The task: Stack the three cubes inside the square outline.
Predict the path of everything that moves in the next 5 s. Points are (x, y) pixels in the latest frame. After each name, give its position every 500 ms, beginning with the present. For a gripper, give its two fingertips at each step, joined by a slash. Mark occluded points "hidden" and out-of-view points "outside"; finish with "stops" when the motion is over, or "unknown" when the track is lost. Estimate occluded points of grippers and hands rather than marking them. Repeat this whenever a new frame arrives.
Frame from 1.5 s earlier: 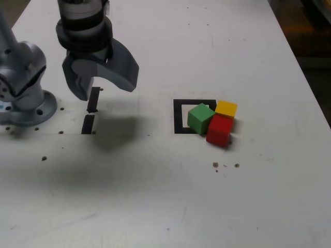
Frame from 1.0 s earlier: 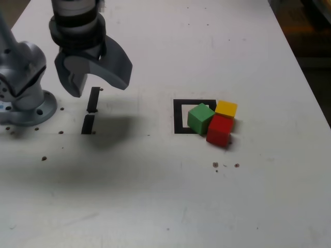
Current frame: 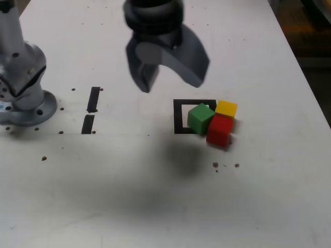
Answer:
yellow cube: (225, 114) (225, 114) (225, 114) (225, 114) (225, 114) (225, 114) (225, 114) (222, 108) (205, 61) (180, 55) (177, 60)
gripper: (205, 96)/(156, 85) (223, 98)/(178, 84) (242, 102)/(201, 81) (253, 107)/(214, 87) (250, 121)/(212, 101) (246, 125)/(211, 107) (227, 119)/(213, 112) (219, 113)/(214, 110) (202, 59)/(196, 57) (178, 56)/(171, 54) (189, 69)/(167, 63)

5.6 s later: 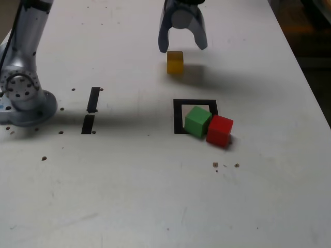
green cube: (198, 122) (198, 122) (198, 122) (198, 122) (198, 122) (198, 122) (198, 122) (196, 122) (176, 105) (146, 89) (140, 87)
gripper: (199, 59)/(166, 50) (195, 56)/(158, 49) (188, 71)/(148, 69) (201, 100)/(163, 101) (209, 108)/(172, 111) (209, 115)/(174, 118) (207, 122)/(175, 124) (194, 128)/(178, 129) (176, 110)/(165, 111) (139, 91)/(127, 90) (146, 90)/(132, 87)

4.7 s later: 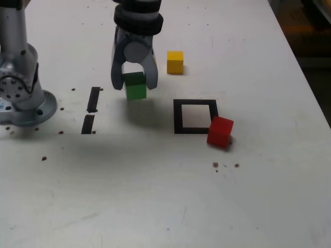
green cube: (136, 86) (142, 88) (136, 94) stops
red cube: (220, 132) (220, 132) (220, 132) (220, 132) (220, 132) (220, 132) (220, 132) (220, 132) (220, 132) (219, 132) (212, 127)
gripper: (135, 90)/(123, 88) (148, 93)/(133, 90) (153, 101)/(125, 95) (158, 99)/(122, 92) (158, 83)/(119, 78) (193, 72)/(150, 65) (225, 103)/(180, 92) (238, 127)/(195, 112) (245, 137)/(203, 121) (234, 140)/(205, 128) (215, 135)/(207, 132)

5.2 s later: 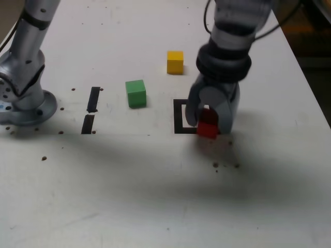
red cube: (208, 123) (191, 89) (195, 101) (195, 106) stops
gripper: (211, 127)/(202, 124) (194, 93)/(185, 91) (195, 108)/(186, 107) (202, 109)/(190, 108) (211, 110)/(186, 107) (217, 112)/(184, 108) (198, 78)/(153, 72) (187, 60)/(144, 51) (189, 57)/(151, 45) (196, 65)/(161, 54) (189, 67)/(164, 60)

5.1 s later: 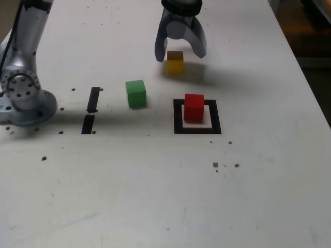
yellow cube: (175, 63) (175, 63) (167, 59) (159, 44) (170, 59) (179, 76) (186, 85) (189, 87) (191, 88) stops
gripper: (185, 67)/(165, 61) (170, 64)/(165, 63) (162, 61)/(160, 60) (155, 47)/(151, 46) (165, 61)/(161, 60) (176, 80)/(172, 79) (184, 89)/(179, 88) (191, 91)/(185, 89) (195, 93)/(183, 90) (206, 95)/(183, 90) (221, 99)/(180, 90)

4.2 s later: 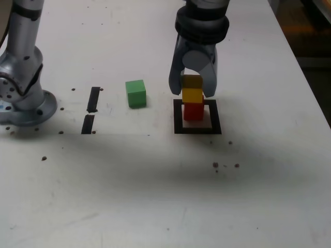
green cube: (136, 94) (136, 94) (136, 94) (136, 94) (136, 94) (136, 94) (136, 94) (136, 94) (136, 94) (128, 87) (123, 52)
gripper: (200, 94)/(184, 90) (212, 97)/(182, 90) (223, 97)/(180, 88) (194, 57)/(149, 51) (151, 64)/(107, 57) (153, 83)/(110, 76) (156, 89)/(114, 82) (155, 95)/(116, 88) (147, 100)/(122, 95) (123, 91)/(116, 90) (120, 56)/(112, 54)

